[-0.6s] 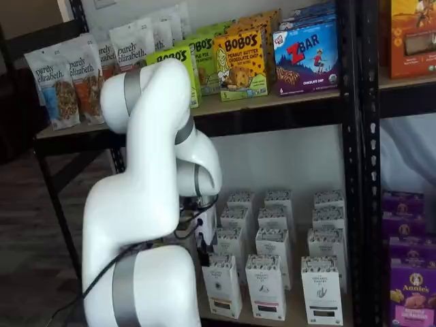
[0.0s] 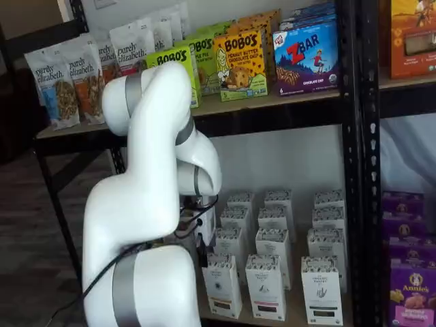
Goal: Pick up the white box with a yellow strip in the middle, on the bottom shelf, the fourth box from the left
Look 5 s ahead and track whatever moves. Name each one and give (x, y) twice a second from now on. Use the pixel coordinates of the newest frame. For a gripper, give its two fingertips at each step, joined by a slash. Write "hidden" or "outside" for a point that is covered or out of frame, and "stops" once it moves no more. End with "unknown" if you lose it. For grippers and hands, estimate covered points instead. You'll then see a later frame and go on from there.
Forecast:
white box with yellow strip: (222, 286) (222, 286) (222, 286) (222, 286) (222, 286) (222, 286) (222, 286) (222, 286) (222, 286) (220, 288) (216, 294)
gripper: (204, 259)/(211, 241) (205, 261)/(211, 242) (212, 262)/(218, 243) (217, 263)/(223, 244) (220, 268)/(225, 249) (220, 272)/(225, 253) (221, 272)/(225, 257) (221, 271)/(225, 257) (221, 270)/(224, 259) (220, 271)/(223, 261) (214, 278)/(218, 267)

